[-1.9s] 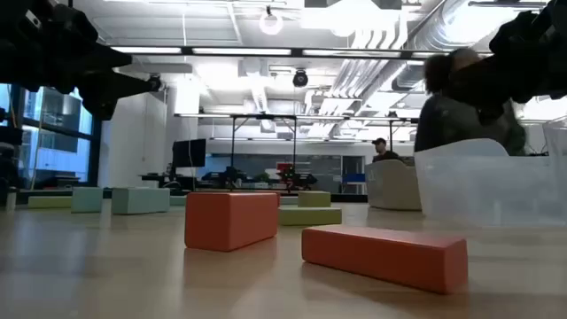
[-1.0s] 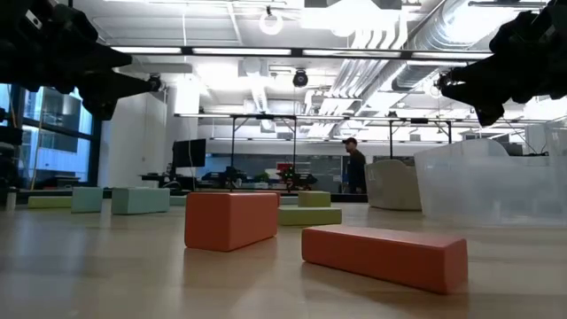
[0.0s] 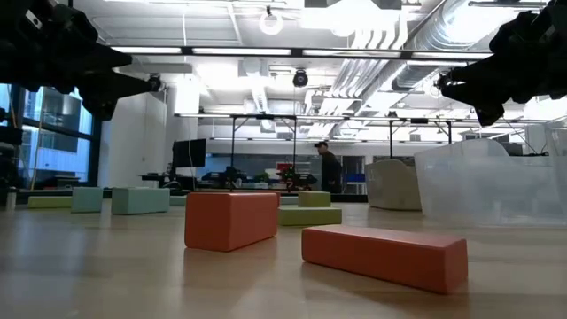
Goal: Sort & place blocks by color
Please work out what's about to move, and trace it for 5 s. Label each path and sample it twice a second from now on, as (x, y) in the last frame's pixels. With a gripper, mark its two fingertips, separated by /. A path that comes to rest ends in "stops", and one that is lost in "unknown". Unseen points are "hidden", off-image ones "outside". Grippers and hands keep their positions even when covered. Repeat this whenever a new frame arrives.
robot's right gripper: (449, 81)/(441, 94) (449, 81)/(441, 94) (449, 81)/(441, 94) (442, 85)/(437, 97) (441, 86)/(437, 97) (435, 81)/(435, 96) (443, 28)/(440, 46) outside outside outside/(356, 19) (326, 48)/(331, 70)

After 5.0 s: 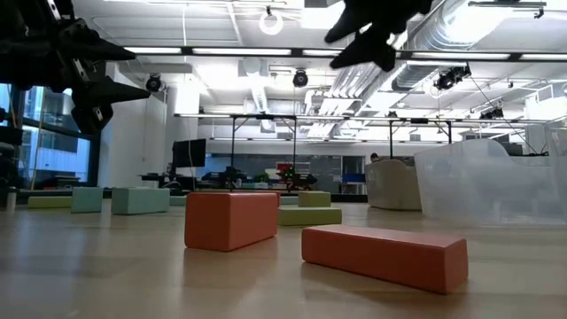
yellow-green block: (314, 201) (314, 201) (314, 201) (314, 201) (314, 201) (314, 201) (314, 201) (311, 199) (297, 185) (284, 172) (293, 147)
robot's right gripper: (326, 48)/(331, 70) (305, 107)/(306, 119) (307, 158)/(307, 165) (311, 189)/(309, 190) (308, 187)/(307, 186) (308, 188)/(307, 188) (311, 191)/(309, 191) (309, 203)/(307, 202) (309, 202)/(308, 202) (295, 187)/(299, 190) (272, 120)/(278, 121)

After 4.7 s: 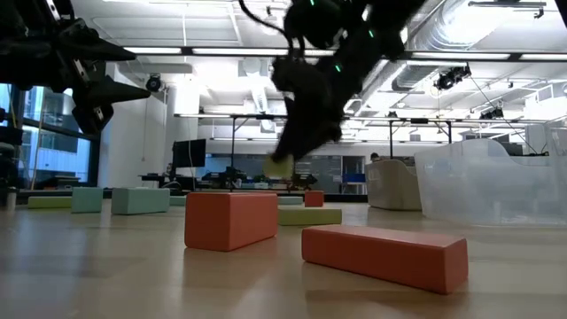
yellow-green block: (278, 167) (304, 135) (329, 103) (354, 71) (383, 99) (411, 127) hidden hidden hidden hidden hidden
robot's right gripper: (274, 157)/(280, 161) (277, 102)/(284, 102) (310, 88)/(314, 85) (357, 70)/(360, 66) (413, 81)/(419, 81) (405, 126)/(414, 129) (400, 163)/(411, 166) (404, 183)/(414, 185) (405, 190)/(416, 192) (403, 190)/(418, 192) (399, 179)/(416, 183)

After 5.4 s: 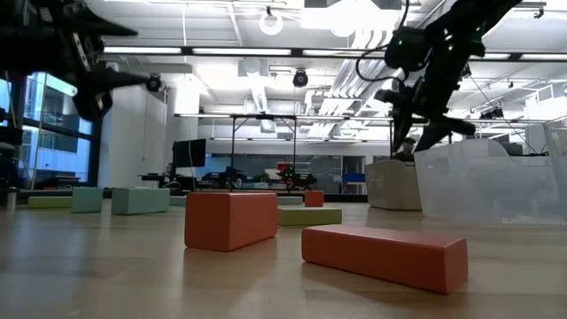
robot's left gripper: (147, 68)/(138, 35) (153, 7)/outside outside (193, 38)/(189, 34) (196, 107)/(187, 107) (189, 155)/(177, 155) (178, 179)/(167, 180) (177, 194)/(166, 195) (177, 196)/(167, 198) (175, 202)/(165, 203) (172, 201)/(172, 201)
robot's right gripper: (394, 152)/(412, 158) (370, 91)/(382, 104) (361, 62)/(369, 78) stops

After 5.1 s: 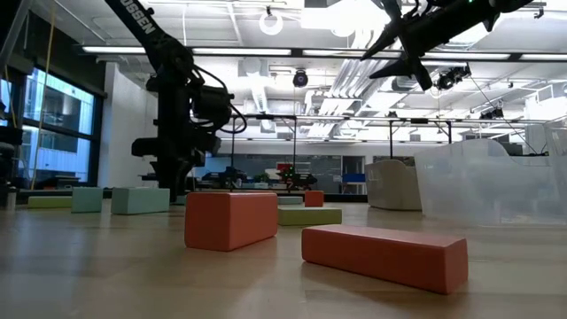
flat light blue block: (190, 199) (189, 196) (198, 159) (218, 113) (237, 66) (231, 49) (234, 49) (240, 46) (245, 44) (246, 47) (254, 55)
robot's left gripper: (172, 201)/(171, 201) (169, 195)/(169, 195) (189, 161)/(189, 161) (209, 118)/(209, 118) (224, 74)/(224, 74) (220, 59)/(220, 59) (222, 60)/(222, 60) (232, 53)/(232, 53) stops
robot's right gripper: (360, 61)/(368, 77) (357, 53)/(364, 70) (349, 37)/(356, 57) (340, 8)/(346, 31) outside/(313, 20) outside/(276, 13) (243, 21)/(257, 46) (245, 31)/(260, 54) (250, 40)/(256, 49) (251, 42)/(254, 46) (254, 48)/(258, 53)

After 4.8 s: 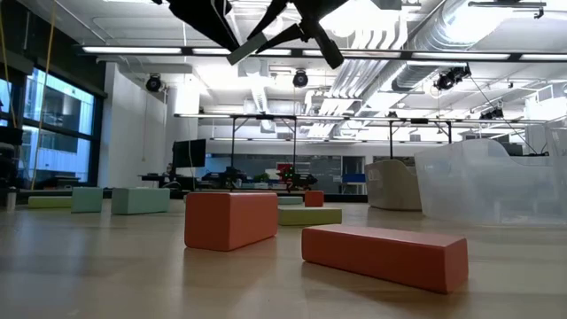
flat light blue block: (246, 49) (267, 66) (340, 82) (422, 93) (481, 114) (519, 128) (509, 137) (488, 151) (489, 173) (492, 184) (493, 188)
robot's left gripper: (236, 50)/(233, 49) (226, 60)/(221, 58) (223, 62)/(220, 58) (224, 62)/(223, 57) stops
robot's right gripper: (252, 43)/(255, 48) (270, 59)/(274, 64) (339, 76)/(343, 79) (426, 96)/(430, 96) (473, 110)/(476, 110) (505, 123)/(508, 123) (494, 118)/(498, 120) (468, 145)/(472, 148) (472, 168)/(477, 171) (481, 182)/(488, 185) (482, 182)/(497, 189)

